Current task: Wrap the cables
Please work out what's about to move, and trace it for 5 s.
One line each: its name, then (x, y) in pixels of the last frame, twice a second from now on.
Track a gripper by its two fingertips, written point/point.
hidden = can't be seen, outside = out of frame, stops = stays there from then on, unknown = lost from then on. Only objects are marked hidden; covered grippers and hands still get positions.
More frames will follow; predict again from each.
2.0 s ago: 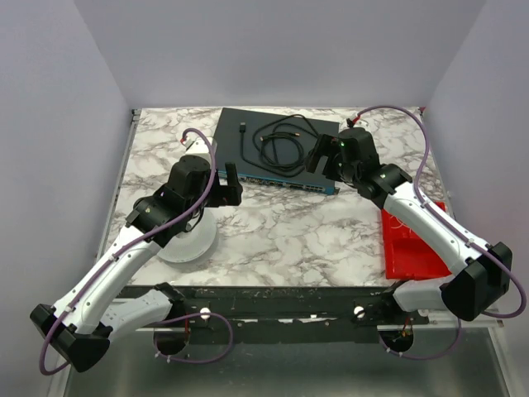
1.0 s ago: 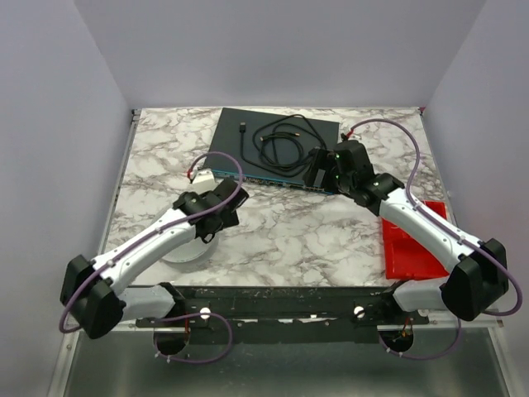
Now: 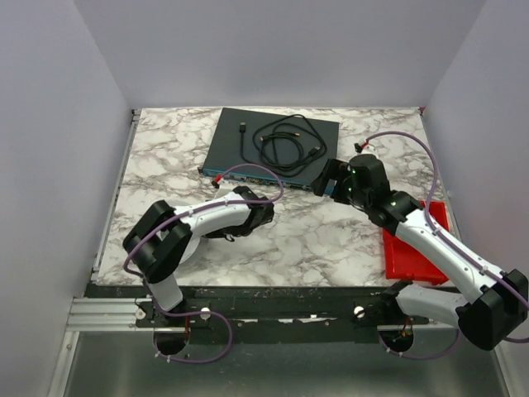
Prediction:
white cable spool: (181, 234) (227, 212) (257, 210) stops
robot's left gripper: (196, 231)/(197, 231) (228, 199)/(228, 199) (245, 200)/(245, 200) (244, 198)/(245, 199) (238, 197)/(253, 198) (233, 195)/(257, 197) (229, 192)/(258, 194) (226, 174)/(256, 176) (227, 176)/(256, 180) stops
robot's right gripper: (313, 184)/(338, 190) (315, 184)/(341, 191) (316, 185)/(342, 193) (316, 186)/(342, 193) (316, 185)/(342, 192) (316, 184)/(342, 191) (319, 180)/(346, 189) (387, 184)/(408, 207) (420, 200)/(431, 220) (435, 217)/(442, 235) (436, 215)/(441, 228)

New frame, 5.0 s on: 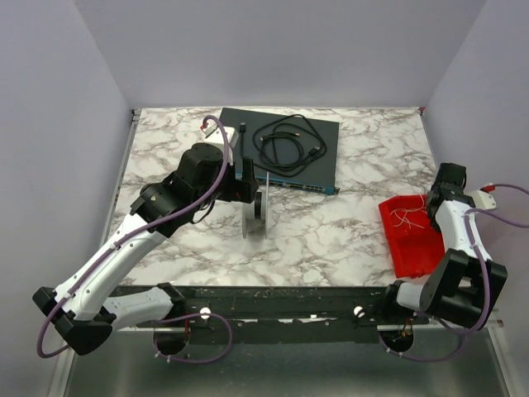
thin white wire: (409, 216) (409, 215) (408, 215) (407, 218) (441, 203) (422, 127) (400, 108) (388, 84) (360, 138) (360, 134) (354, 130)
robot's left gripper: (227, 179)/(257, 184) (229, 179)/(259, 184) (229, 179)/(258, 183) (228, 180)/(257, 184) (226, 178)/(256, 182) (222, 171)/(252, 174) (217, 170)/(247, 172) (212, 172)/(243, 173) (248, 185)/(273, 192) (293, 182)/(311, 187) (316, 164)/(334, 172)
robot's right gripper: (436, 215)/(441, 228) (436, 210)/(442, 223) (430, 210)/(436, 223) (430, 223)/(430, 223) (463, 149)/(463, 149) (453, 80)/(453, 80) (439, 57)/(439, 57) (421, 56)/(421, 56) (396, 100)/(396, 100) (401, 88)/(401, 88) (404, 74)/(404, 74)

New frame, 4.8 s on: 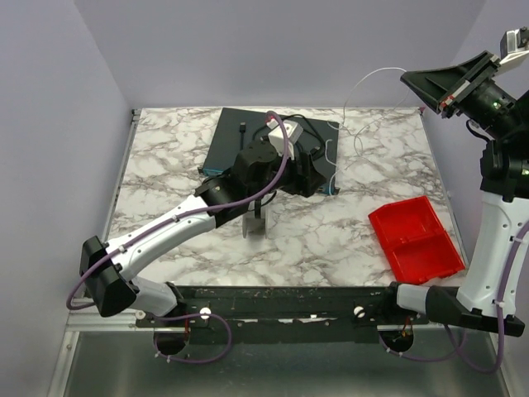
thin white wire: (354, 130) (355, 130) (356, 134) (360, 136) (355, 134) (352, 105) (328, 118) (279, 161) (284, 163) stops
robot's left gripper: (307, 171)/(325, 177) (319, 156)/(336, 164) (320, 110)/(342, 118) (345, 109)/(368, 118) (338, 102)/(350, 102) (305, 92)/(311, 91) (298, 98)/(298, 98) (292, 130)/(292, 130) (287, 148)/(287, 148) (286, 148)/(286, 148) (274, 159)/(278, 160)
robot's right gripper: (405, 76)/(405, 76) (404, 73)/(404, 73) (400, 85)/(400, 85) (398, 89)/(398, 89) (402, 86)/(402, 86) (420, 63)/(420, 63) (400, 107)/(401, 108) (354, 138)/(367, 147) (330, 141)/(341, 137) (290, 145)/(304, 143) (300, 133)/(300, 133)

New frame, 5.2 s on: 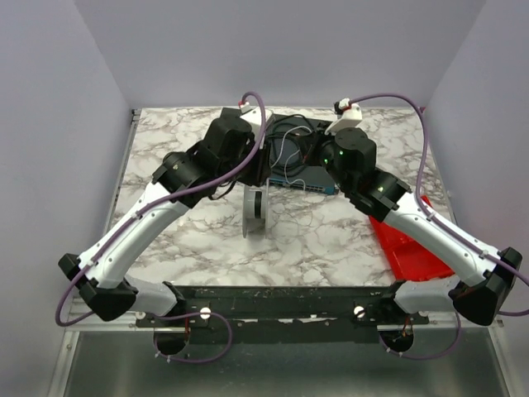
thin white wire: (288, 161) (285, 174) (283, 184) (283, 187) (290, 181) (282, 171) (276, 177) (272, 185) (273, 188) stops
robot's left gripper: (263, 169)/(271, 172) (256, 177)/(268, 181) (261, 155)/(277, 159) (265, 142)/(272, 142) (256, 140)/(259, 140) (252, 164)/(255, 165) (240, 182)/(252, 183) (240, 196)/(255, 198) (242, 208)/(258, 211) (246, 209)/(262, 213) (247, 211)/(263, 214)
robot's right gripper: (300, 138)/(300, 138) (288, 148)/(288, 148) (281, 151)/(281, 151) (283, 150)/(283, 150) (299, 142)/(299, 142) (296, 152)/(296, 152) (288, 161)/(288, 161) (277, 167)/(277, 167) (269, 170)/(269, 170) stops

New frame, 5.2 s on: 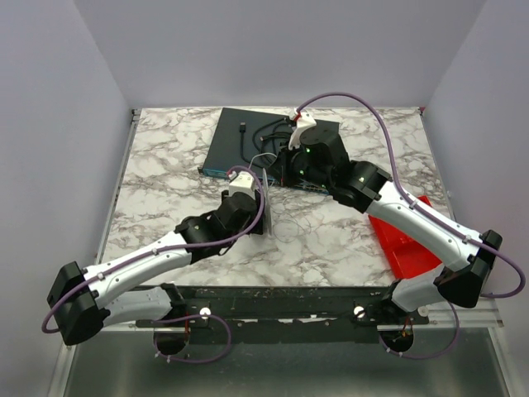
white cable spool: (257, 206) (257, 204) (256, 203) (255, 202) (255, 202) (258, 203) (253, 198) (240, 176) (226, 154) (223, 141) (227, 138)
thin white wire: (274, 189) (270, 184) (267, 180) (265, 178) (266, 177) (271, 171) (276, 163) (271, 167) (266, 172) (265, 180) (271, 189)
robot's left gripper: (245, 213)/(264, 215) (243, 214)/(265, 215) (245, 208)/(264, 207) (247, 209)/(262, 209) (251, 209)/(252, 209) (243, 209)/(243, 209) (238, 211)/(238, 211) (223, 205)/(223, 205) (215, 167)/(215, 167) (209, 151)/(209, 151) (215, 143)/(215, 143)
robot's right gripper: (269, 170)/(269, 170) (269, 170)/(269, 170) (269, 170)/(269, 170) (269, 171)/(269, 171) (270, 171)/(270, 171) (282, 163)/(282, 163) (303, 146)/(303, 146) (308, 162)/(308, 162) (278, 200)/(278, 200) (268, 212)/(268, 212) (264, 201)/(264, 201)

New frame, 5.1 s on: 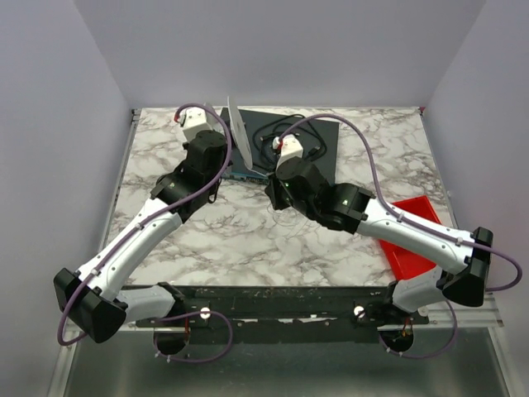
white cable spool: (228, 137) (260, 163) (259, 175) (257, 185) (254, 182) (252, 170) (250, 155) (239, 137) (229, 124) (234, 137) (259, 161)
thin white wire: (272, 190) (281, 194) (283, 181) (285, 171) (280, 176) (265, 172) (253, 160) (251, 166) (252, 174) (263, 182) (273, 174)
robot's left gripper: (218, 146)/(218, 146) (244, 168)/(244, 168) (245, 181)/(245, 181) (236, 192)/(236, 192) (232, 187)/(232, 187) (231, 178)/(231, 178) (230, 165)/(230, 165) (225, 156)/(225, 156) (215, 134)/(215, 134) (222, 143)/(222, 143) (246, 171)/(246, 171)
robot's right gripper: (268, 189)/(268, 189) (284, 154)/(284, 154) (288, 145)/(290, 145) (292, 152)/(295, 151) (289, 173)/(293, 172) (274, 167)/(279, 167) (264, 170)/(270, 171) (252, 181)/(252, 181) (247, 209)/(248, 209) (272, 171)/(272, 171) (281, 145)/(281, 145)

